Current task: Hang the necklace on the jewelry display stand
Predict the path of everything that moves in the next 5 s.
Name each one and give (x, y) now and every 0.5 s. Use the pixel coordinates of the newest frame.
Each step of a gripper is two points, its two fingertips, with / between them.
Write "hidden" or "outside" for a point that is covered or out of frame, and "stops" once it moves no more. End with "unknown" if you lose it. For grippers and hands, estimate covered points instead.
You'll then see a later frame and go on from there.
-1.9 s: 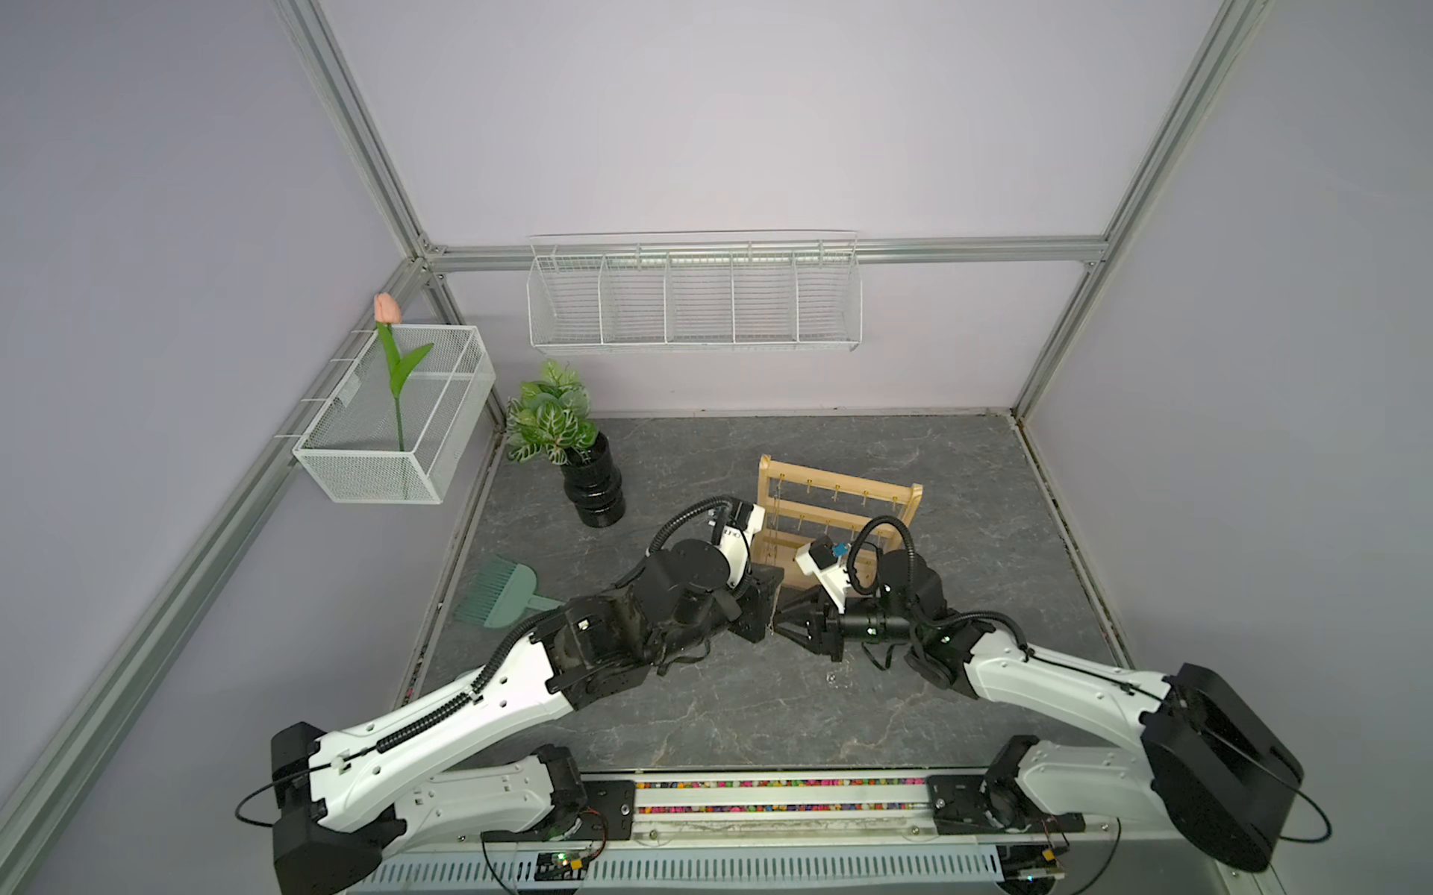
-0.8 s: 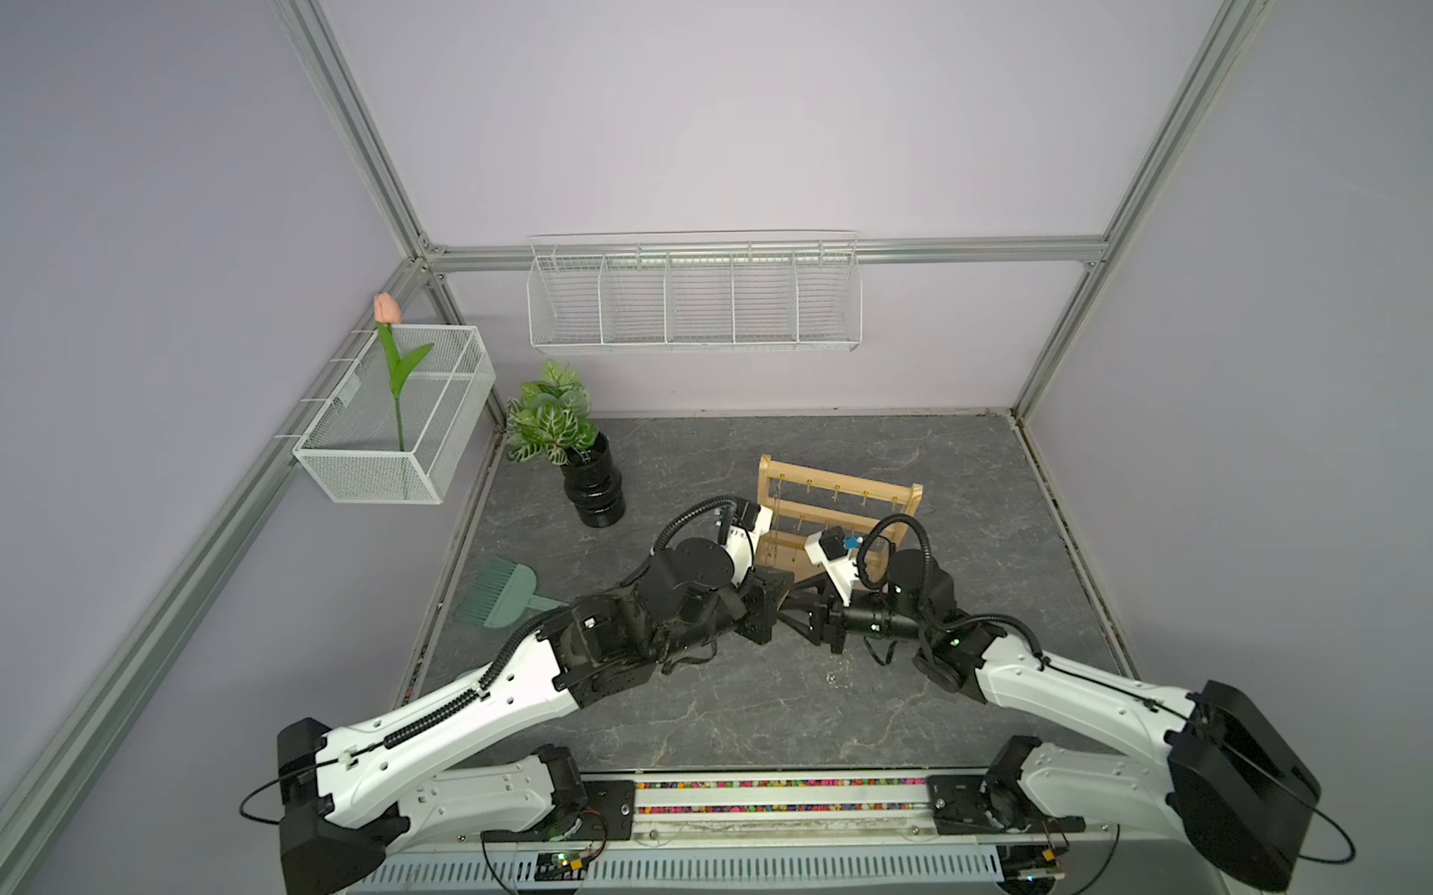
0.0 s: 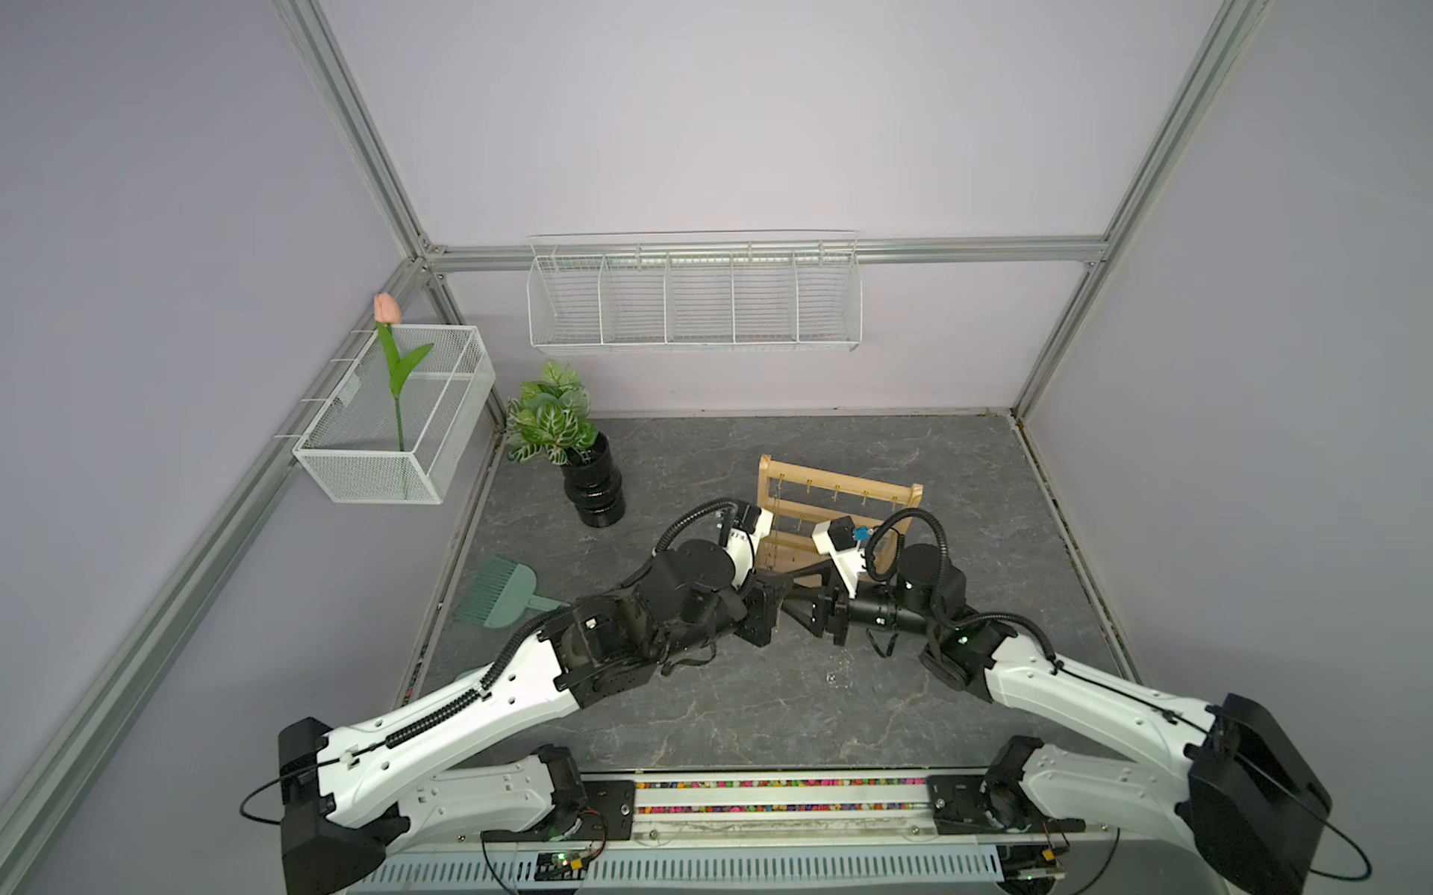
robot's right gripper: (770, 597)/(777, 580) (774, 587)/(778, 580) (779, 580)/(780, 577) (784, 575)/(784, 574) (787, 561)/(788, 560) (789, 553)/(790, 551) stops

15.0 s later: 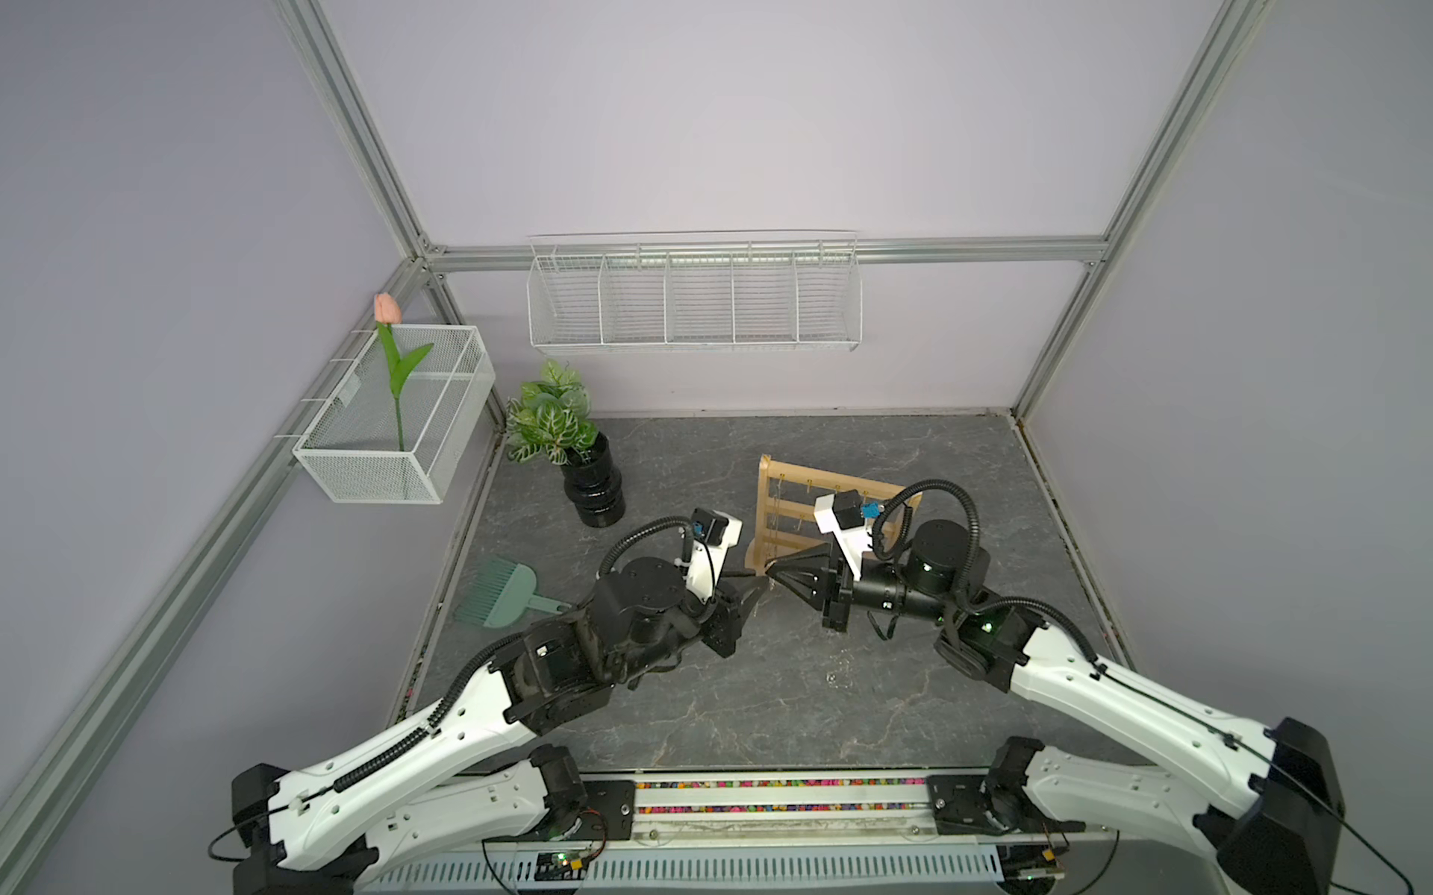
robot's left gripper: (755, 574)/(766, 581) (747, 569)/(758, 576) (754, 572)/(765, 579) (756, 575)/(767, 582) (757, 575)/(767, 582) (761, 576)/(772, 583) (765, 584)/(766, 585) (757, 574)/(757, 574) (745, 550)/(746, 550) (756, 546)/(757, 546) (761, 549)/(761, 549)

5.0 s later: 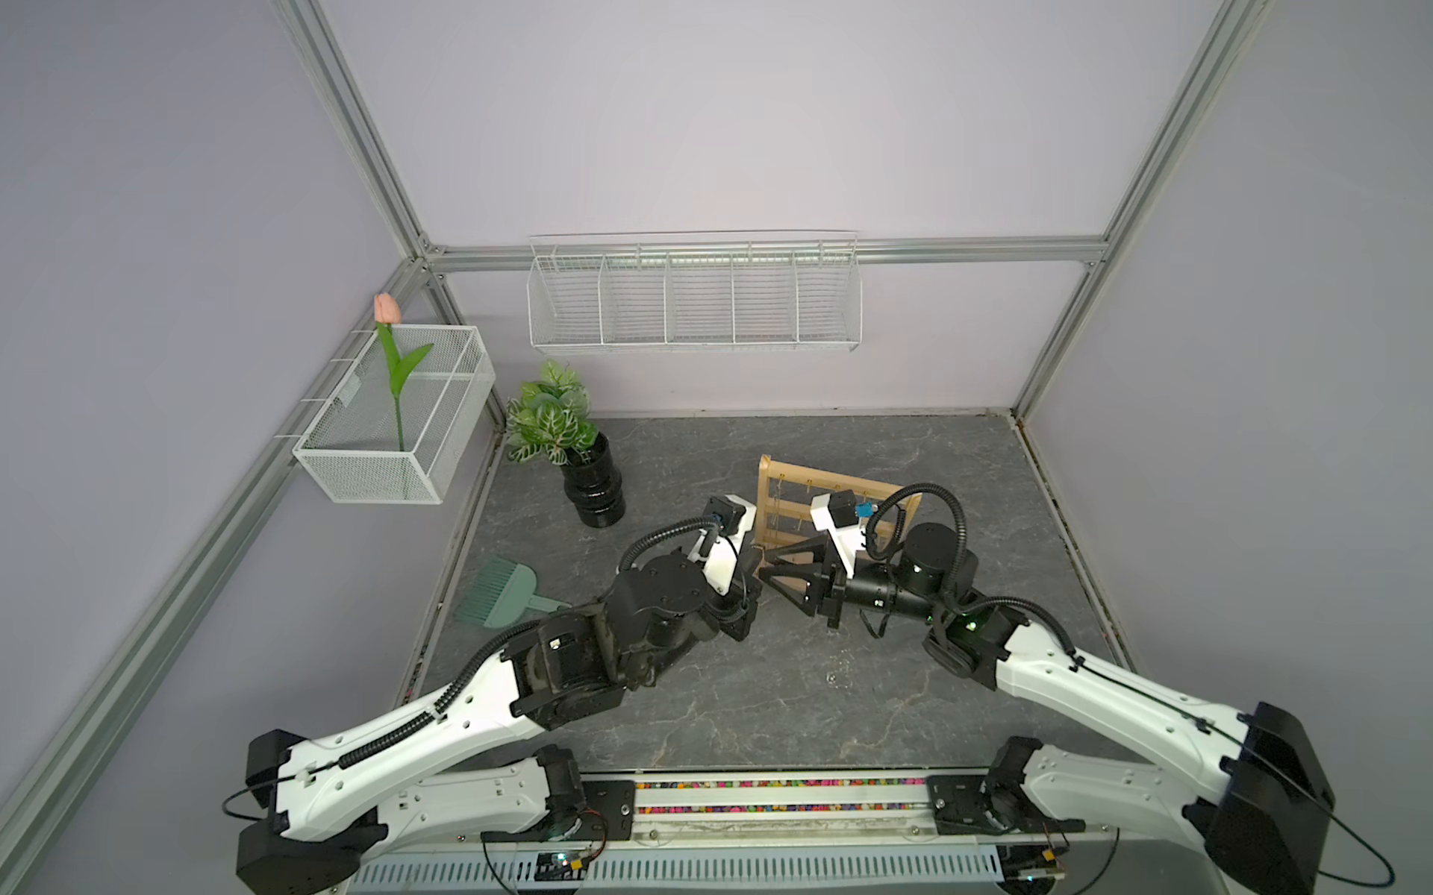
thin gold necklace: (759, 575) (764, 572) (769, 569) (775, 566) (813, 557) (831, 564) (834, 558) (838, 552) (843, 544) (853, 533) (856, 529)
robot's left gripper: (761, 549)/(761, 549) (763, 551)/(763, 551) (764, 546)/(765, 546) (767, 550)/(767, 550) (800, 540)/(800, 541) (820, 529)/(820, 529) (825, 536)/(825, 536) (820, 532)/(820, 532) (808, 506)/(808, 507) (825, 493)/(825, 494) (827, 492)/(827, 493)
robot's right gripper: (759, 572)/(765, 556) (759, 560)/(766, 545) (748, 557)/(758, 543) (779, 541)/(781, 538) (814, 534)/(816, 532) (810, 553)/(821, 540) (810, 544)/(819, 535) (823, 533)/(824, 531) (830, 510)/(832, 509) (835, 493)/(837, 492) (846, 486)/(847, 486)

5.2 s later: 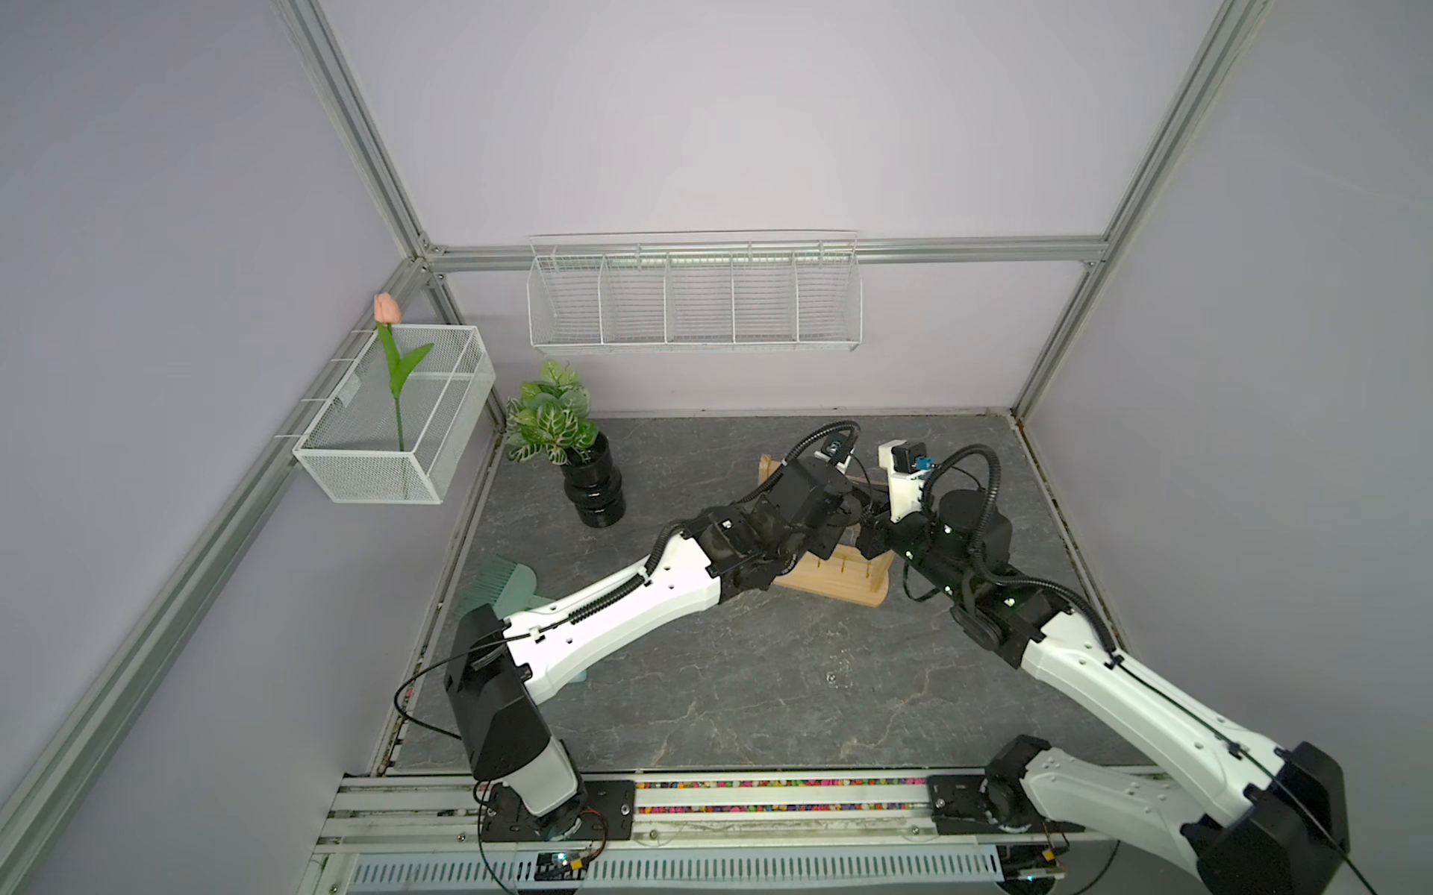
robot's left gripper: (824, 498)/(825, 498) (822, 501)/(822, 502) (820, 510)/(821, 510) (818, 518)/(819, 518) (818, 521)/(818, 522) (817, 536)/(818, 536) stops
robot's right gripper: (846, 486)/(847, 485) (841, 487)/(843, 487) (838, 488)/(846, 485) (845, 486)/(865, 478) (865, 487)/(890, 479) (870, 500)/(896, 492) (867, 553)/(891, 547) (840, 569)/(861, 564) (830, 555)/(850, 552) (827, 546)/(835, 545) (837, 538)/(839, 538)

